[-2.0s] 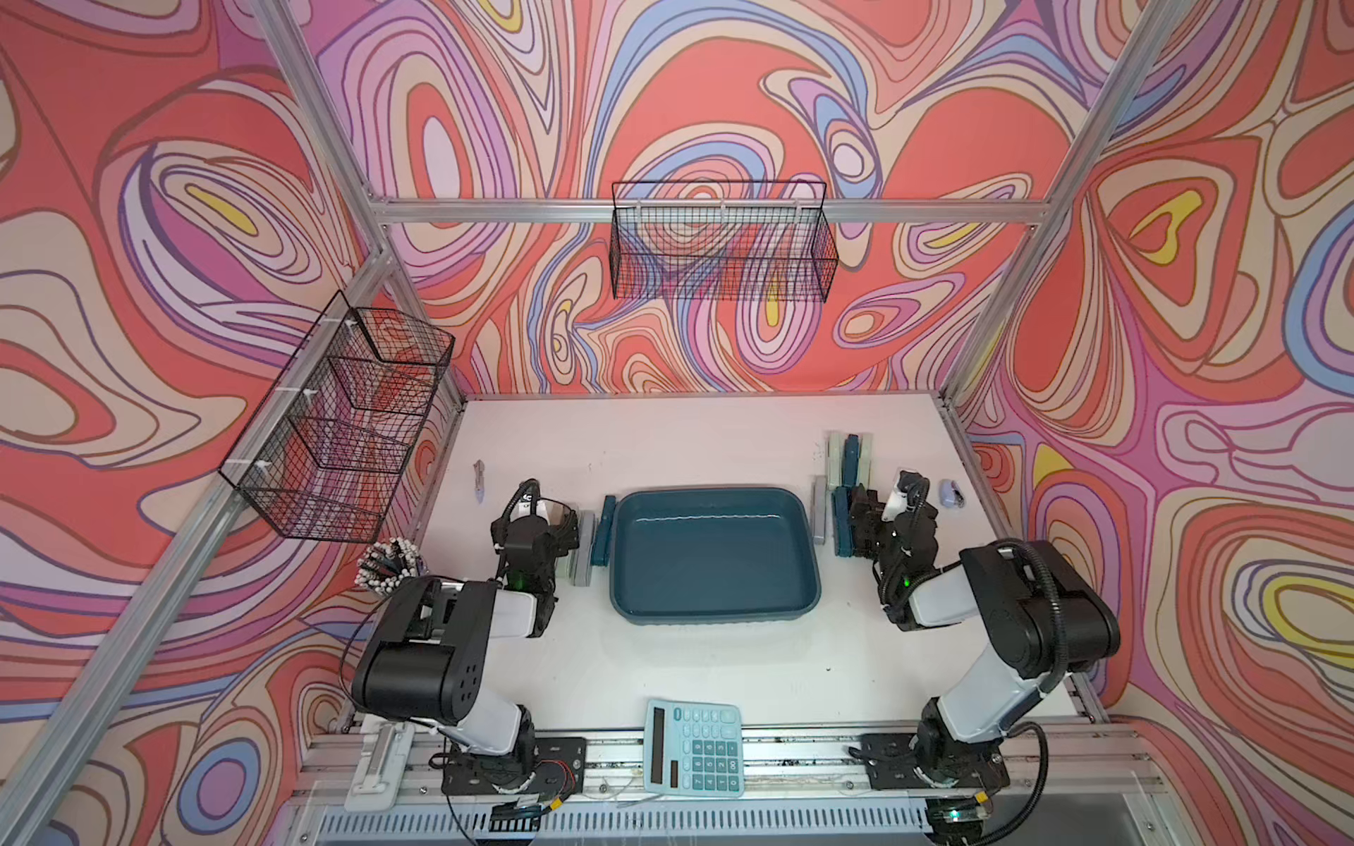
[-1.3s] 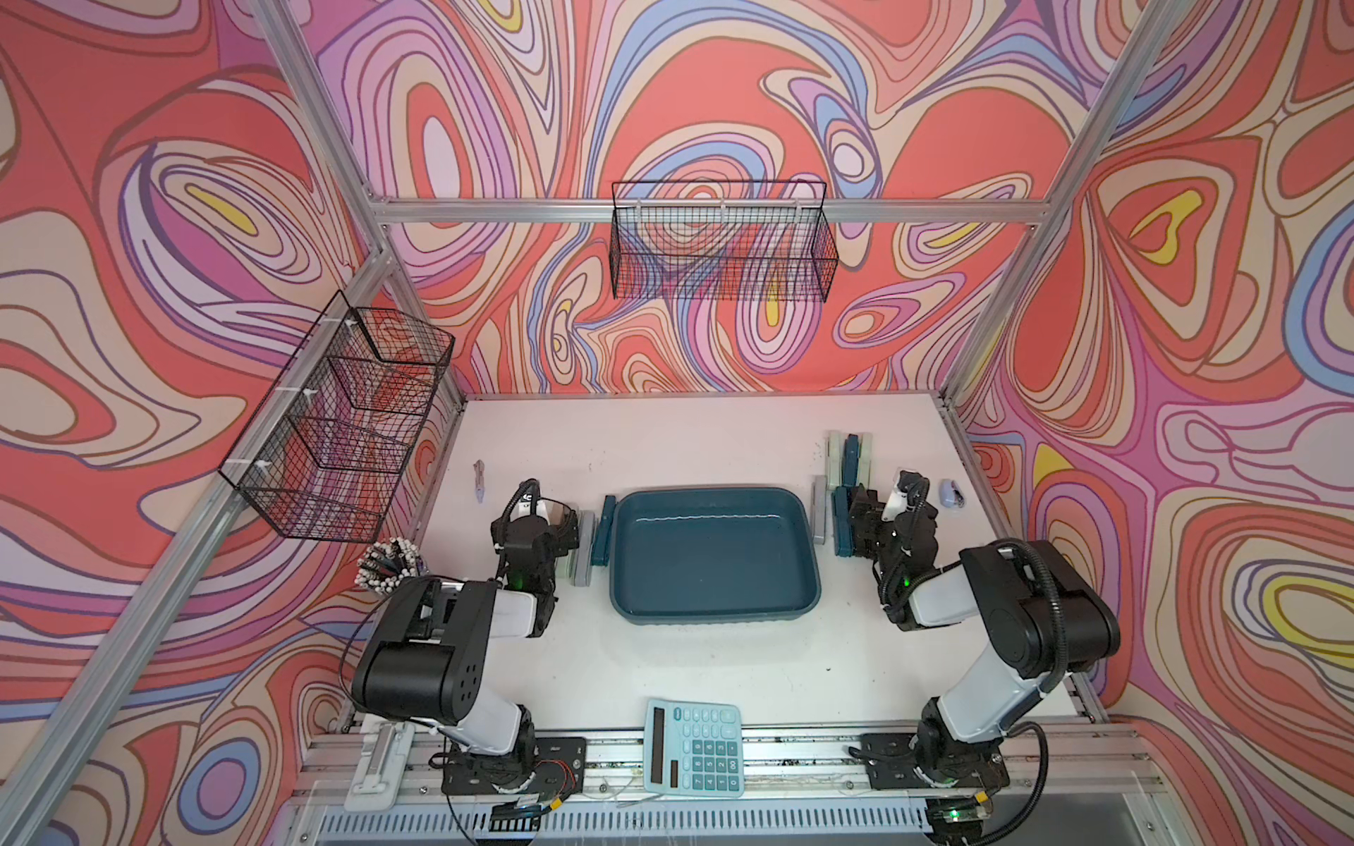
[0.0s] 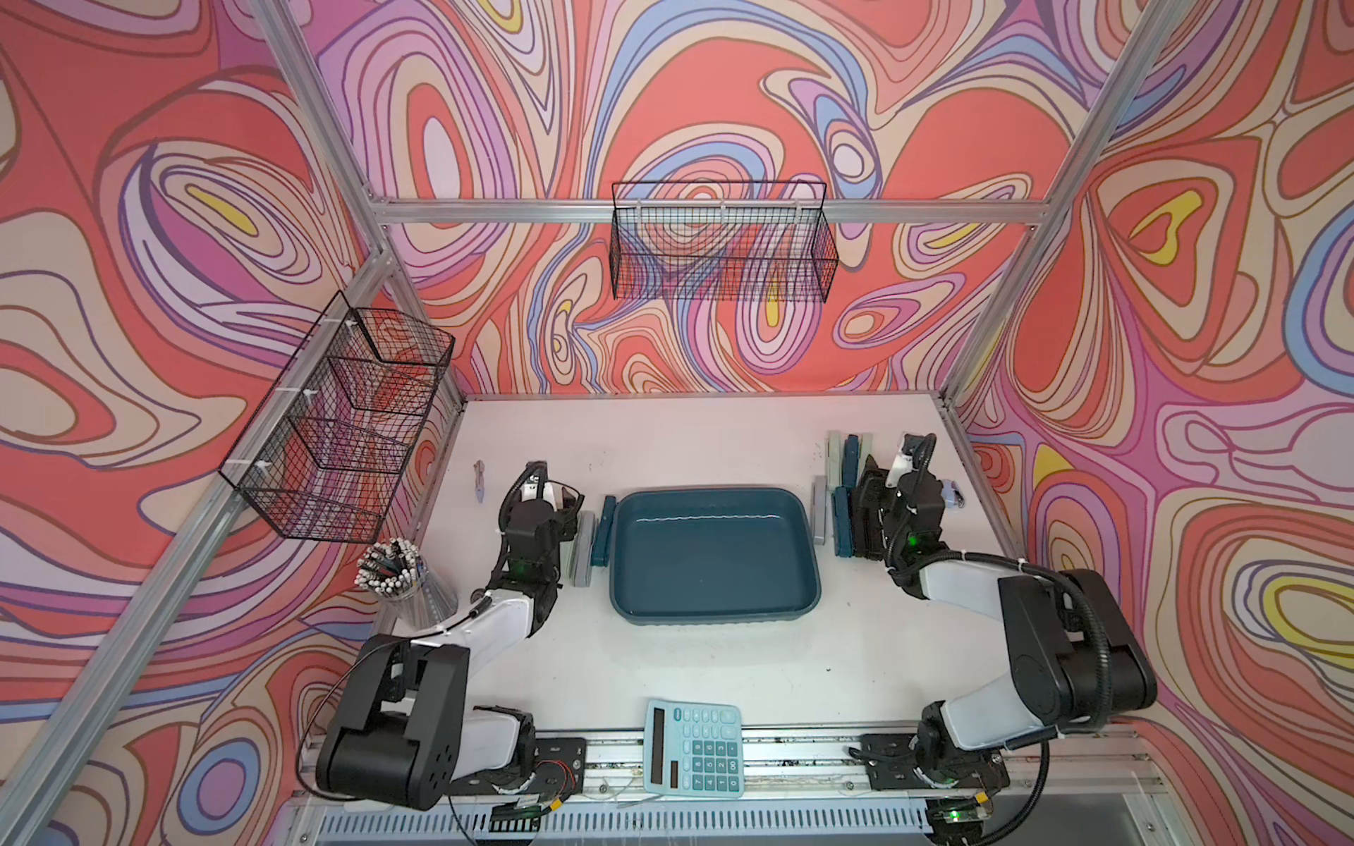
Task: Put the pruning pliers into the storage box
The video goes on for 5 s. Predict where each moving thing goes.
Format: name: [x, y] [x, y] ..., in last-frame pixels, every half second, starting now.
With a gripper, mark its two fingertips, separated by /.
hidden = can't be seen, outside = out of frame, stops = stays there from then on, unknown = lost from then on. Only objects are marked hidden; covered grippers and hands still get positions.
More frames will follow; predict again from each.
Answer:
gray pruning pliers: [819, 510] [819, 510] [819, 510] [819, 510] [819, 510] [819, 510] [819, 510] [816, 510] [806, 499] [765, 498] [691, 539]
robot's left gripper: [522, 491]/[561, 489] [558, 491]/[586, 489] [589, 531]/[608, 530] [605, 544]/[616, 545] [604, 544]/[606, 544] [597, 543]/[599, 543] [597, 542]/[599, 542] [597, 542]/[599, 542] [597, 543]/[600, 542] [600, 537]/[602, 537] [611, 534]/[613, 533]
robot's right gripper: [869, 457]/[906, 463] [859, 468]/[885, 476] [834, 483]/[859, 492] [829, 486]/[854, 495] [825, 498]/[849, 506] [809, 501]/[832, 509] [807, 511]/[827, 518] [809, 512]/[820, 516] [812, 499]/[823, 502] [755, 506]/[765, 507] [690, 549]/[700, 550]

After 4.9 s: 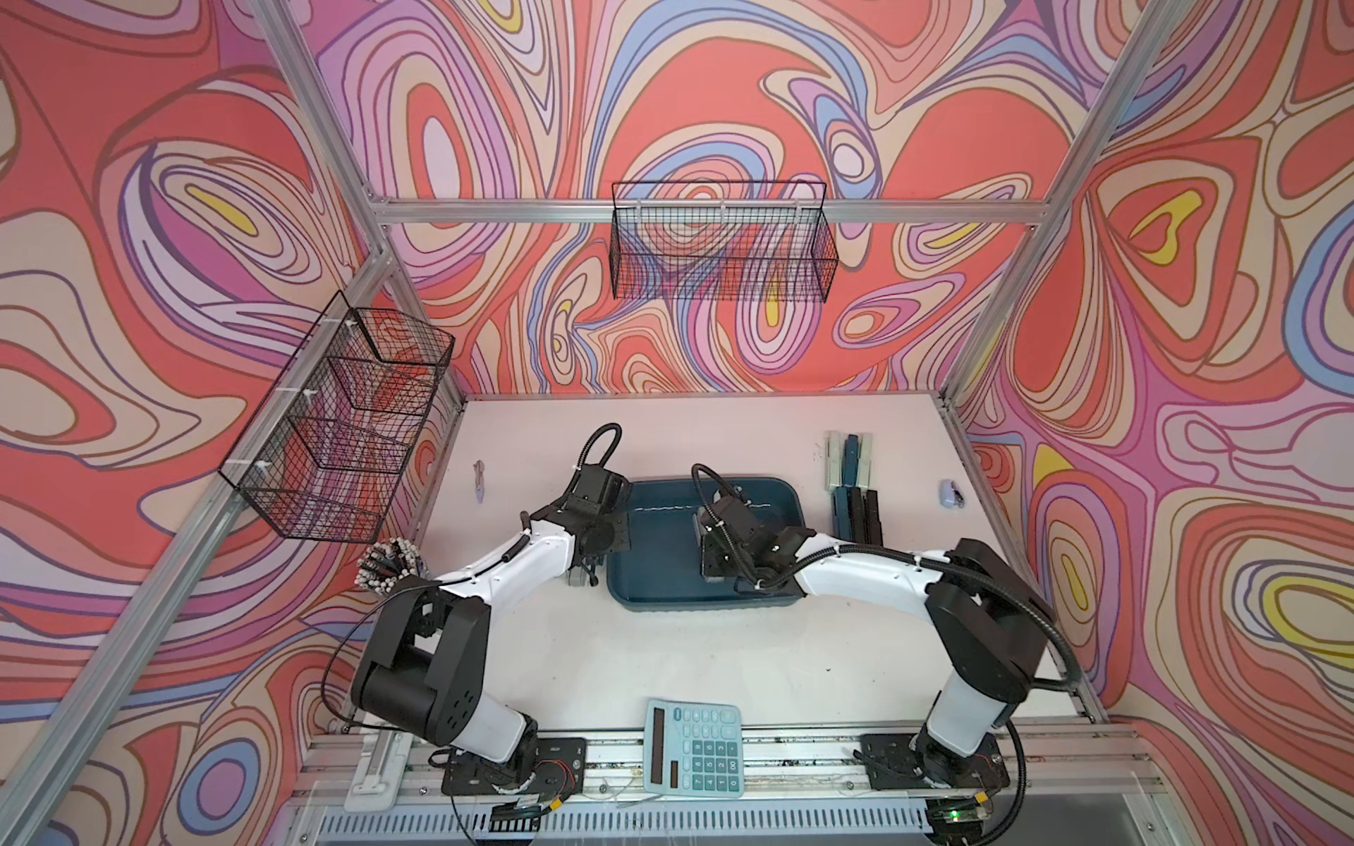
gray pruning pliers: [702, 541] [659, 534] [642, 539] stops
robot's right gripper: [703, 550]/[714, 550] [659, 537]/[669, 538] [636, 532]/[649, 533] [630, 528]/[646, 531] [682, 488]/[702, 490] [825, 486]/[845, 493] [841, 547]/[865, 555] [829, 550]/[853, 558] [819, 545]/[840, 552] [822, 529]/[842, 535] [831, 532]/[845, 536]

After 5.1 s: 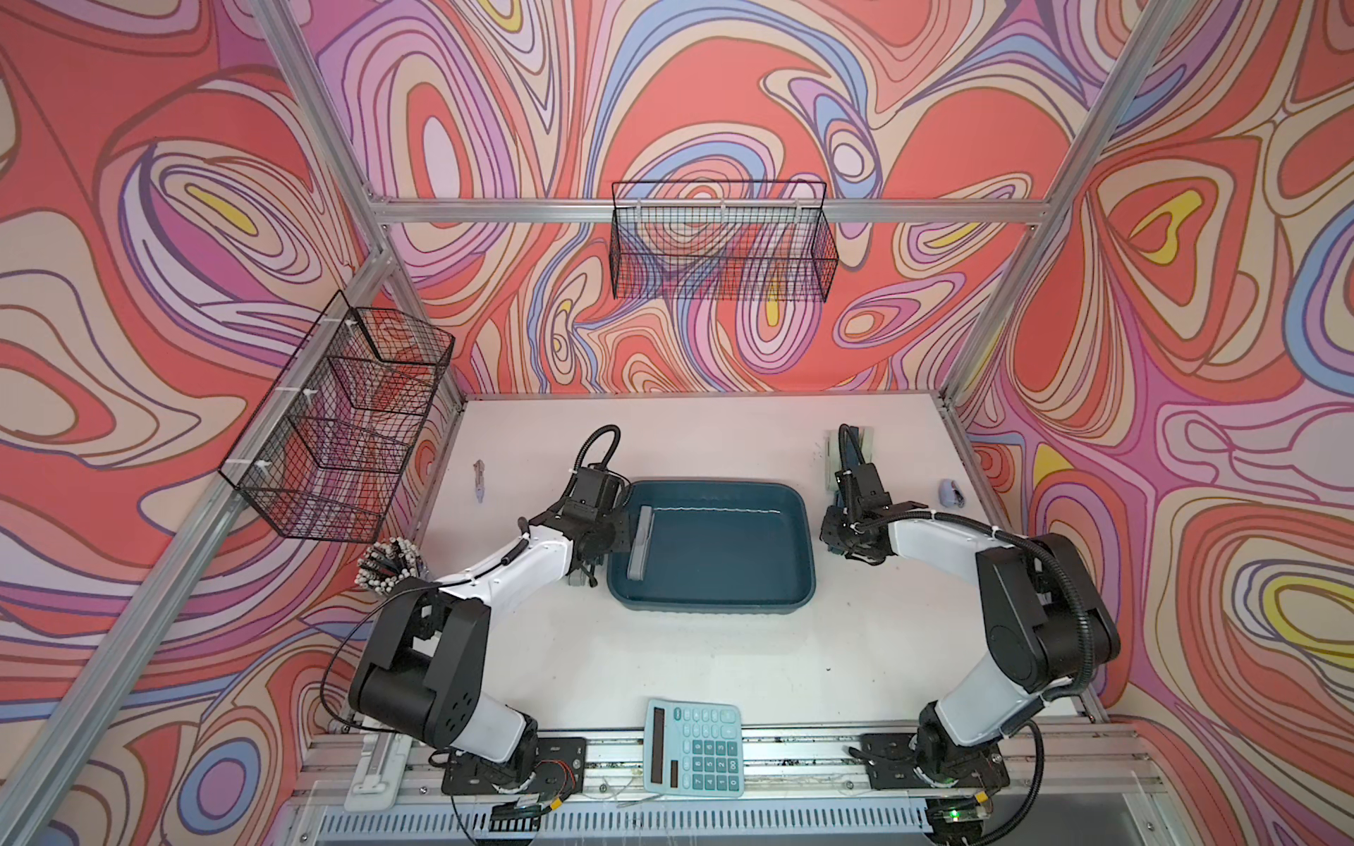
teal pruning pliers: [838, 518] [828, 503] [770, 501] [709, 533] [680, 531] [669, 531] [661, 535] stops
robot's right gripper: [832, 532]/[844, 536] [831, 521]/[842, 524] [764, 510]/[775, 511] [707, 547]/[717, 548] [672, 541]/[682, 542] [660, 542]/[676, 543] [650, 538]/[666, 540] [652, 540]/[668, 542] [742, 477]/[760, 483] [838, 524]/[860, 535] [836, 543]/[861, 554]

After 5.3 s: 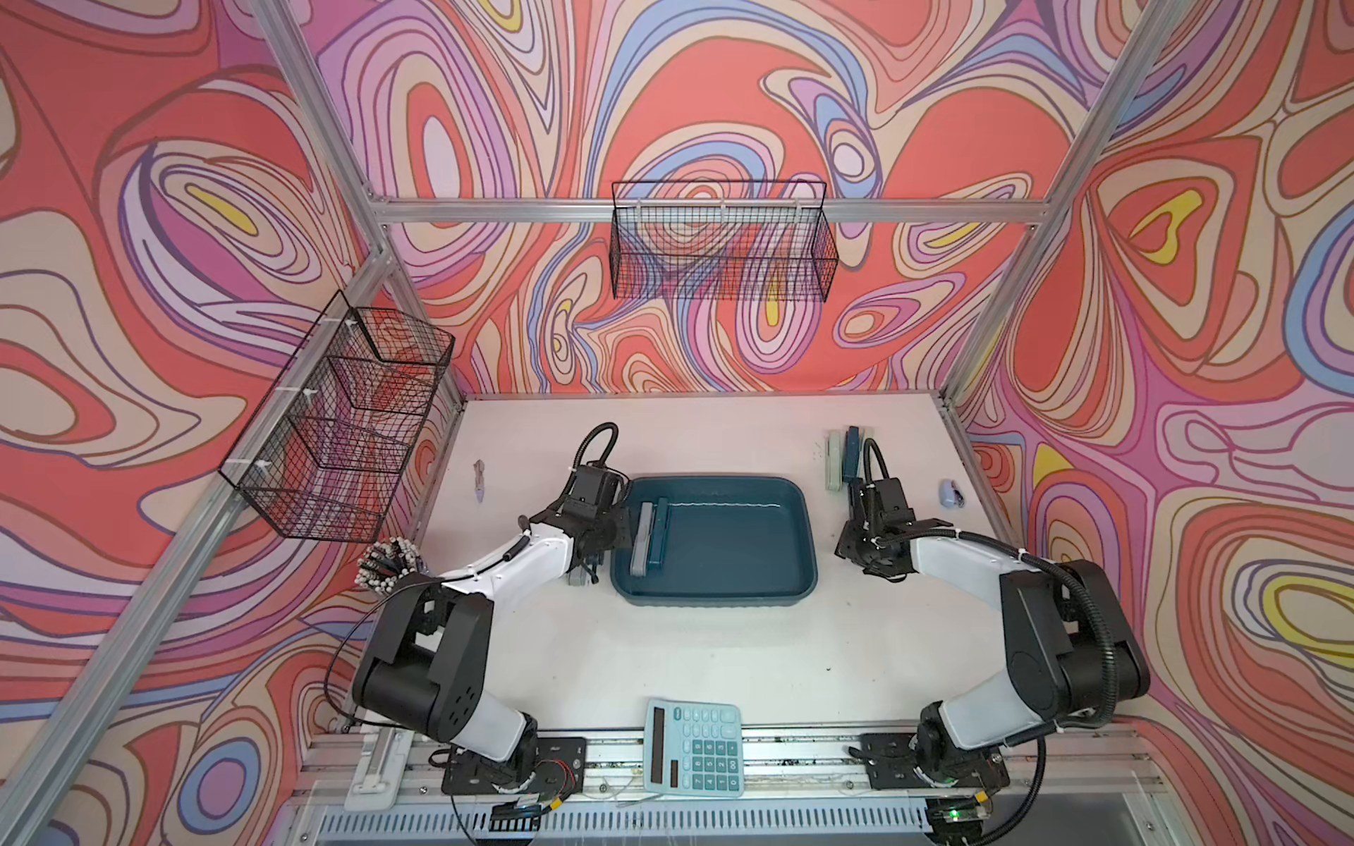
black pruning pliers: [857, 514] [857, 513] [857, 511] [860, 501] [833, 493] [760, 503] [705, 532] [681, 530] [672, 533] stops
robot's right gripper: [841, 545]/[866, 556] [845, 528]/[866, 536] [849, 523]/[862, 527] [852, 514]/[863, 517] [838, 502]/[849, 505] [747, 518]/[757, 520] [698, 546]/[708, 548] [676, 541]/[687, 543] [664, 536]/[678, 538] [665, 530]/[684, 533] [754, 477]/[779, 482]

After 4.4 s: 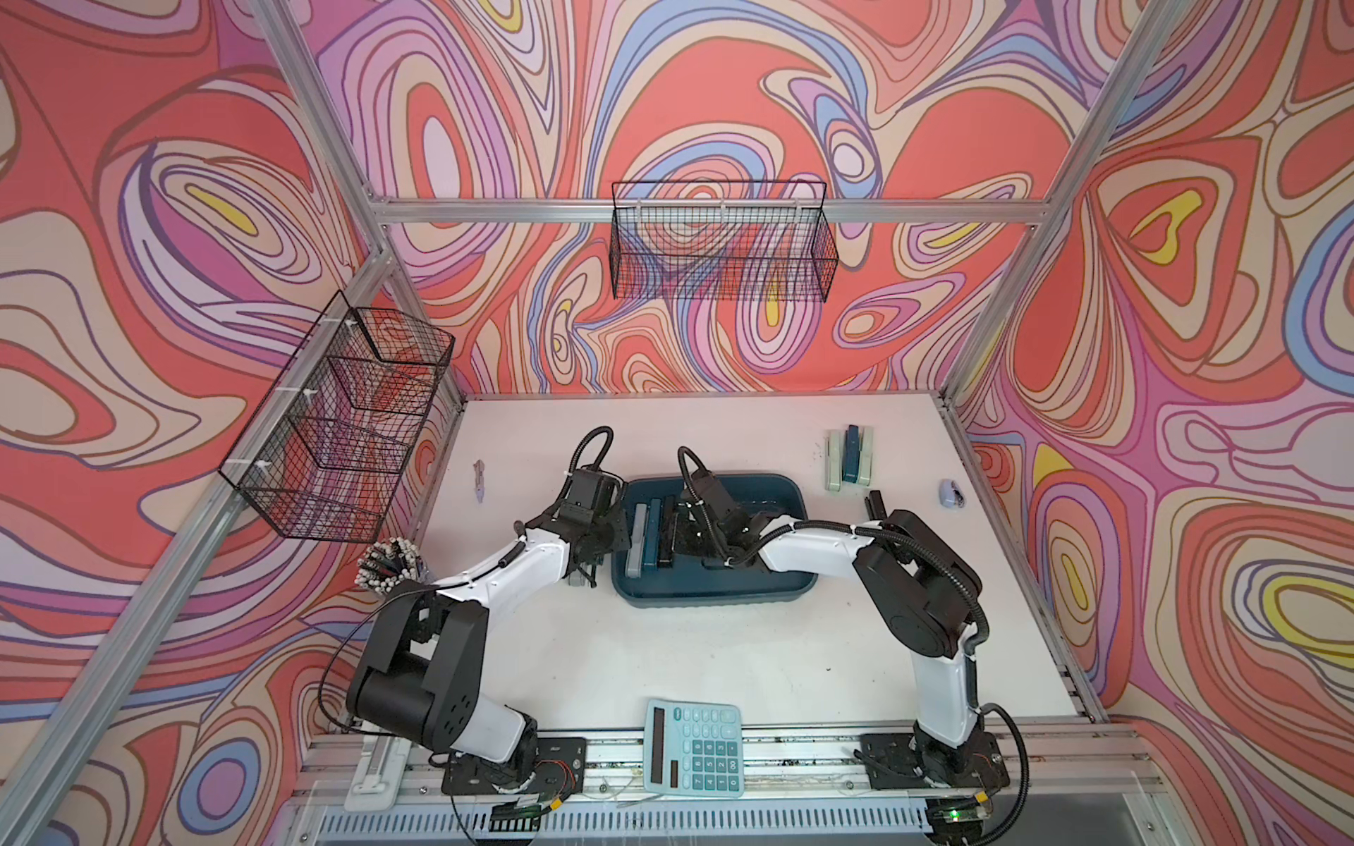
black pruning pliers: [882, 522] [882, 522] [882, 522] [882, 522] [882, 522] [880, 522] [880, 520] [852, 501] [785, 506] [731, 523] [703, 532]
robot's right gripper: [661, 532]/[678, 535] [730, 482]/[752, 487] [837, 508]/[871, 514] [877, 529]/[914, 537] [869, 535]/[899, 540] [871, 536]/[890, 539] [872, 535]/[885, 538] [857, 515]/[869, 517] [773, 515]/[784, 516] [721, 547]/[731, 547] [697, 548]/[707, 548]

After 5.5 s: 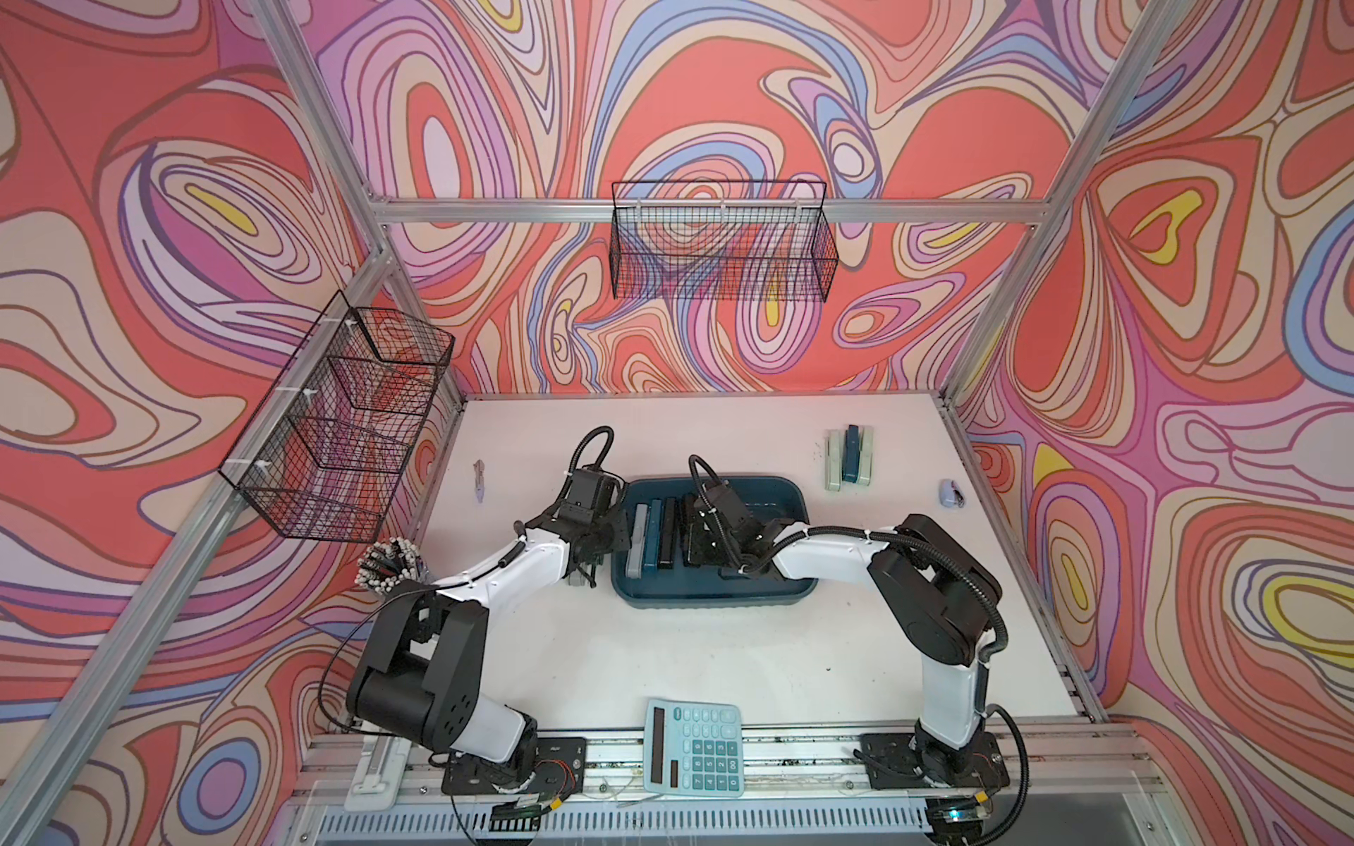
pale green pruning pliers: [834, 461] [834, 461] [834, 461] [834, 461] [834, 461] [834, 461] hidden hidden [827, 460] [824, 448] [817, 431]
robot's right gripper: [681, 543]/[693, 544] [674, 539]/[688, 541] [682, 529]/[702, 530] [772, 463]/[792, 469] [818, 483]/[845, 490] [819, 490]/[844, 496] [810, 484]/[830, 488] [810, 470]/[831, 474] [816, 471]/[827, 473] [822, 466]/[832, 468] [786, 468]/[798, 468]

